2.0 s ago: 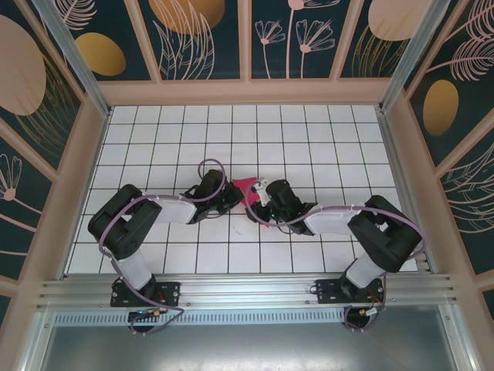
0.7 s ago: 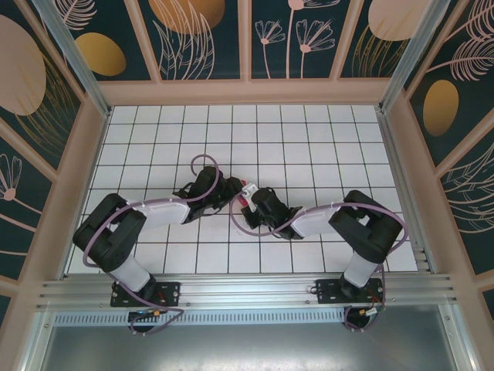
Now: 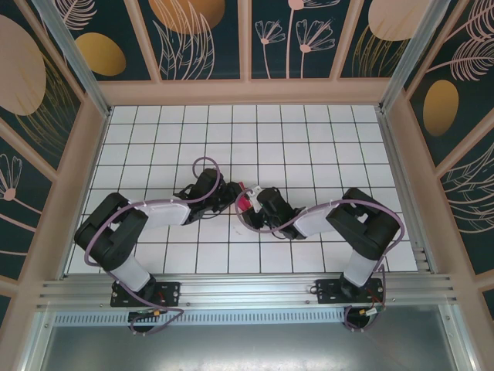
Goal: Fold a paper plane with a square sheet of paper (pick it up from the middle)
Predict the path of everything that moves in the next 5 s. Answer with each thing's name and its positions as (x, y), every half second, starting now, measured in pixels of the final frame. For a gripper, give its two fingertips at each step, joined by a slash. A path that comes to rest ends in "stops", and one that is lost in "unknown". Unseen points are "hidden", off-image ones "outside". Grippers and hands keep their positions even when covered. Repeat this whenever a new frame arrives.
robot's left gripper: (232, 198)/(240, 192) (235, 201)/(242, 197) (235, 201)/(243, 197) (235, 201)/(243, 197) (235, 200)/(243, 195) (225, 195)/(234, 189) (211, 198)/(219, 190) (214, 198)/(223, 191) (216, 198)/(225, 191) (219, 198)/(227, 192) (229, 195)/(237, 189)
robot's right gripper: (245, 213)/(248, 211) (243, 213)/(248, 211) (246, 215)/(253, 212) (245, 211)/(249, 209) (244, 213)/(251, 210) (241, 208)/(252, 201) (242, 208)/(254, 201) (258, 202)/(271, 202) (256, 207)/(265, 207) (258, 204)/(258, 204) (255, 206)/(256, 206)

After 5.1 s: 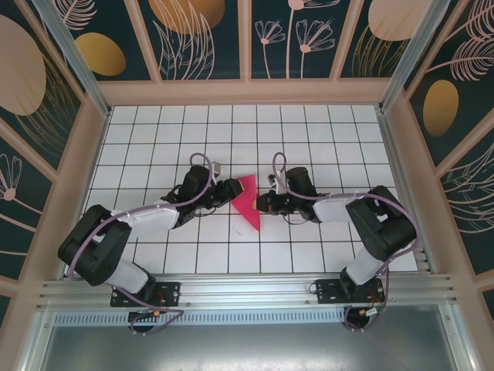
robot's left gripper: (235, 193)/(242, 188) (253, 192)/(257, 189) (259, 196)/(264, 193) (260, 196)/(264, 194) (260, 197)/(264, 194) (246, 189)/(255, 184) (235, 208)/(242, 202) (242, 206)/(247, 202) (244, 203)/(244, 203) (243, 199)/(243, 198) (243, 199)/(243, 199)
robot's right gripper: (254, 206)/(254, 206) (260, 211)/(260, 211) (261, 212)/(262, 212) (268, 206)/(272, 207) (263, 215)/(263, 216) (262, 215)/(262, 215) (262, 215)/(263, 215) (262, 215)/(263, 215) (260, 210)/(266, 210) (251, 218)/(260, 211) (249, 219)/(256, 213)

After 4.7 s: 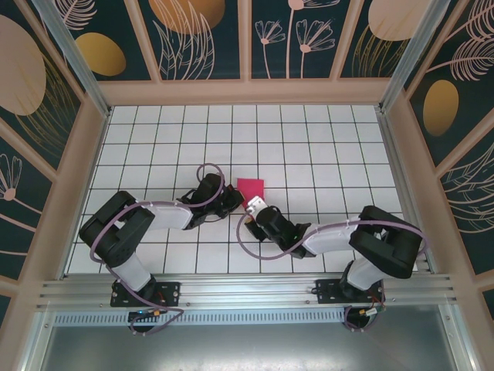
robot's left gripper: (243, 199)/(243, 199) (243, 199)/(243, 199) (240, 201)/(243, 198) (234, 197)/(242, 190) (236, 195)/(241, 192) (246, 201)/(251, 197) (252, 200)/(256, 197) stops
robot's right gripper: (249, 219)/(258, 212) (252, 217)/(256, 213) (252, 216)/(253, 215) (254, 216)/(254, 216) (256, 215)/(256, 215) (255, 215)/(256, 215) (255, 215)/(256, 215) (258, 216)/(262, 216) (262, 219)/(262, 219) (262, 219)/(263, 219) (266, 222)/(267, 222)

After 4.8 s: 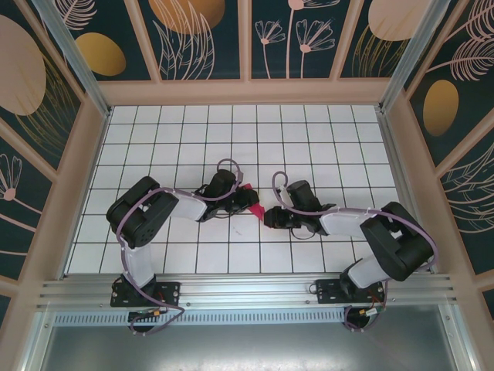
robot's left gripper: (255, 201)/(259, 199) (256, 201)/(259, 199) (257, 200)/(261, 198) (258, 199)/(262, 197) (258, 199)/(262, 197) (259, 199)/(263, 197) (259, 199)/(263, 197) (260, 198)/(263, 197) (260, 198)/(264, 197) (255, 191)/(261, 188) (255, 198)/(258, 196)
robot's right gripper: (263, 220)/(267, 220) (270, 221)/(270, 222) (269, 218)/(272, 218) (264, 217)/(264, 217) (268, 216)/(269, 216) (271, 217)/(271, 217) (273, 219)/(273, 220) (264, 203)/(265, 204) (264, 208)/(265, 209) stops

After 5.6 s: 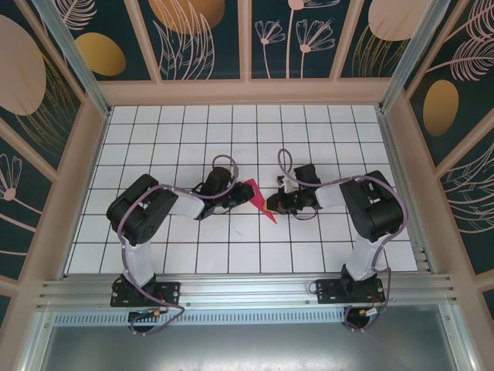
robot's left gripper: (250, 194)/(254, 192) (246, 187)/(251, 185) (231, 175)/(237, 172) (254, 178)/(257, 176) (256, 191)/(259, 190) stops
robot's right gripper: (265, 209)/(265, 209) (265, 209)/(265, 209) (265, 209)/(265, 209) (265, 209)/(265, 209) (265, 208)/(265, 208) (259, 203)/(259, 204) (259, 207)/(259, 208) (264, 212)/(265, 212) (271, 218)/(271, 218) (274, 222)/(275, 222) (275, 223)/(276, 223)

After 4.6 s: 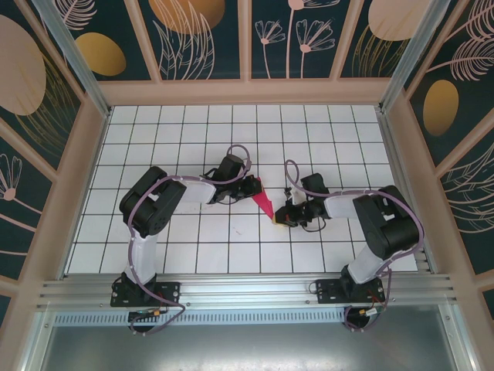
red folded paper: (261, 197) (261, 197) (256, 194) (255, 194) (251, 193) (252, 188) (256, 183) (256, 182) (258, 179) (261, 176) (263, 173)
robot's left gripper: (258, 190)/(260, 189) (258, 189)/(260, 189) (243, 174)/(255, 171) (223, 186)/(236, 179) (226, 188)/(238, 181) (215, 185)/(228, 179) (215, 187)/(228, 180) stops
robot's right gripper: (274, 222)/(275, 222) (280, 225)/(280, 225) (278, 193)/(283, 194) (263, 196)/(270, 198) (255, 199)/(258, 199) (255, 185)/(255, 185) (258, 188)/(263, 187) (256, 187)/(259, 187) (257, 185)/(258, 185) (266, 174)/(268, 174) (262, 177)/(268, 177)

